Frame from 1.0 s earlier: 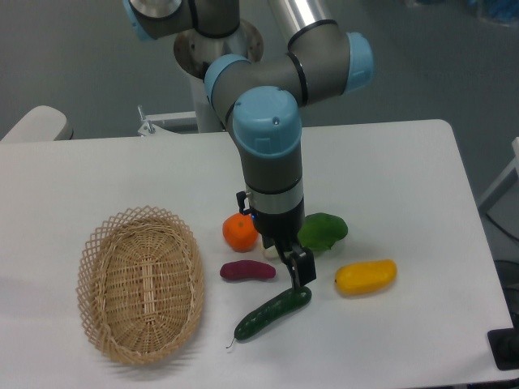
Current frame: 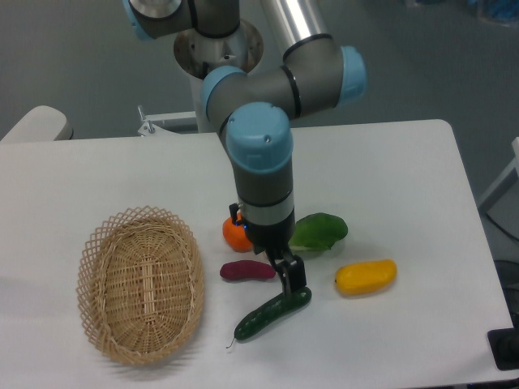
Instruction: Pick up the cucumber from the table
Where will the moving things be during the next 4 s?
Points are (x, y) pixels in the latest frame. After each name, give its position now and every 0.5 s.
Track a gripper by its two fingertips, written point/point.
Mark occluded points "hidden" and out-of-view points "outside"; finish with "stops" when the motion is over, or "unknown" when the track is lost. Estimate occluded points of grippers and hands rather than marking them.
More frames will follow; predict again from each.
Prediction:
dark green cucumber: (272, 313) (272, 313) (272, 313) (272, 313) (273, 313) (260, 313) (237, 312) (212, 296) (198, 288)
gripper: (287, 289)/(262, 251) (272, 308)/(241, 274) (283, 327)/(255, 294) (280, 329)/(252, 296) (271, 321)/(262, 309) (272, 319)/(267, 313) (229, 321)/(224, 314) (195, 295)/(189, 288) (191, 294)/(185, 286)

